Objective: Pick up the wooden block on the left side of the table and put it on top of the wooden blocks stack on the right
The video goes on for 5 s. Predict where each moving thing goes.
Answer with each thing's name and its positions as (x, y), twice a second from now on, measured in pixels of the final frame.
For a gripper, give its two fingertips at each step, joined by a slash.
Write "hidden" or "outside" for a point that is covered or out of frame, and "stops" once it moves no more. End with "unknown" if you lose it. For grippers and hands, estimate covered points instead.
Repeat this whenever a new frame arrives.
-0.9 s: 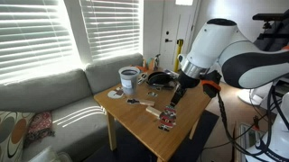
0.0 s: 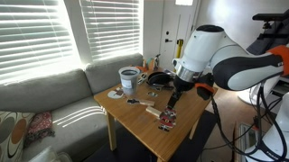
light wooden block: (154, 112) (154, 112) (154, 112) (156, 110) (165, 99) (174, 90) (180, 86) (183, 85) stops
gripper: (176, 97)/(170, 108) (166, 99)/(159, 110) (162, 104)/(154, 113) (156, 108)/(153, 112) (159, 101)/(157, 104) (178, 85)/(178, 88) (178, 86)/(179, 90) (185, 78)/(188, 80) (186, 74)/(188, 76) stops

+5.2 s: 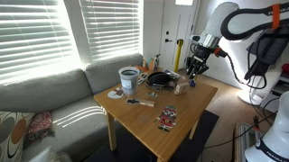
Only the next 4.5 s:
gripper: (188, 76)/(191, 79) (186, 79)/(189, 82) (184, 81)/(187, 84) (183, 81)/(186, 83) (183, 81)/(186, 83) (183, 81)/(186, 83) (183, 81)/(186, 84) (183, 81)/(186, 84) (182, 81)/(187, 84) (180, 75)/(189, 83)

